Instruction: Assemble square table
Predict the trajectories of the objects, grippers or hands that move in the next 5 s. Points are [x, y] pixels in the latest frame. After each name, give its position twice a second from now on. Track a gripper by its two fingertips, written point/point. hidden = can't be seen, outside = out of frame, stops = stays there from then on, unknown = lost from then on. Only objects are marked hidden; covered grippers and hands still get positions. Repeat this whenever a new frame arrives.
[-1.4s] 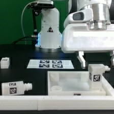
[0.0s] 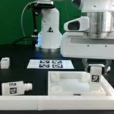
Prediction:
white square tabletop: [76, 84] [77, 85] [78, 86] [79, 86] stops
white table leg: [95, 79] [98, 79] [100, 80] [102, 81] [102, 81] [101, 81] [101, 81] [101, 81] stops
gripper: [93, 73]/[103, 74] [98, 74]/[105, 76] [99, 73]/[106, 77] [93, 72]/outside [90, 76]/[113, 75] [96, 75]/[107, 76] [99, 75]/[107, 77] [103, 75]/[109, 78] [94, 75]/outside [94, 78]/outside [98, 78]/[109, 79]

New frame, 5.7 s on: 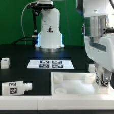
gripper: [102, 77]/[106, 81] [97, 77]/[113, 82] [94, 78]/outside [95, 78]/outside [97, 78]/[107, 80] [101, 77]/[106, 80] [102, 78]/[103, 81] [103, 75]/[103, 82] [106, 62]/[109, 67] [105, 62]/[110, 67] [103, 56]/[111, 60]

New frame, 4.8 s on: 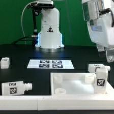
gripper: [104, 57]/[110, 61] [99, 59]/[106, 61] [86, 60]/[92, 61] [85, 63]/[89, 63] [84, 63]/[89, 64] [87, 63]/[92, 64] [86, 61]/[91, 63] [85, 62]/[89, 64] [87, 63]/[91, 65] [88, 64]/[91, 66] [93, 67]/[95, 71]

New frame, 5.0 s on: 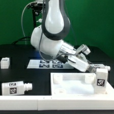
white square tabletop: [79, 86] [79, 86] [79, 86] [79, 86] [79, 86] [78, 86] [75, 85] [72, 84] [71, 84] stops
white table leg: [101, 82] [101, 82] [101, 82] [101, 82] [101, 82] [101, 82] [99, 80] [95, 79] [94, 78] stops
white table leg: [99, 69] [97, 68] [91, 63] [80, 58] [69, 62] [64, 62] [55, 64] [53, 66] [61, 59] [60, 57] [52, 61]
gripper: [93, 67]/[95, 71] [93, 68]/[95, 71] [83, 63]/[85, 64] [77, 56]/[79, 56] [64, 60]/[69, 59] [57, 56]/[62, 55] [53, 58]/[59, 58] [46, 63]/[54, 63] [60, 55]/[69, 54] [60, 49]/[70, 49] [48, 52]/[60, 54]

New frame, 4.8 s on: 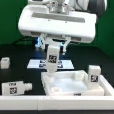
white table leg: [94, 78] [94, 78] [94, 78] [94, 77] [94, 77] [95, 77] [95, 77] [95, 77] [95, 77] [95, 77] [95, 76]
white table leg: [52, 60] [50, 63] [54, 69] [59, 75] [59, 77] [59, 78] [59, 79] [59, 79] [59, 79] [58, 78] [60, 79]
gripper: [49, 51]/[60, 52] [46, 54]/[57, 55] [51, 64]/[61, 65] [53, 67]/[64, 68] [54, 69]/[65, 70] [54, 72]/[65, 73] [48, 73]/[71, 75] [51, 73]/[75, 72] [46, 74]/[69, 74] [52, 74]/[62, 74] [55, 74]/[61, 77]

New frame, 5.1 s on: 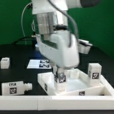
white square tabletop: [70, 83] [70, 83] [71, 83] [71, 84] [75, 85] [78, 86] [79, 86] stops
white table leg: [95, 75] [95, 76] [95, 76] [95, 76] [98, 79] [100, 81] [101, 82] stops
gripper: [56, 74]/[60, 77] [57, 74]/[58, 78] [54, 71]/[68, 77] [50, 74]/[73, 74] [56, 74]/[66, 75] [58, 73]/[63, 76] [63, 74]/[62, 77] [63, 74]/[72, 79] [52, 75]/[72, 77] [54, 75]/[68, 77] [59, 75]/[65, 78]

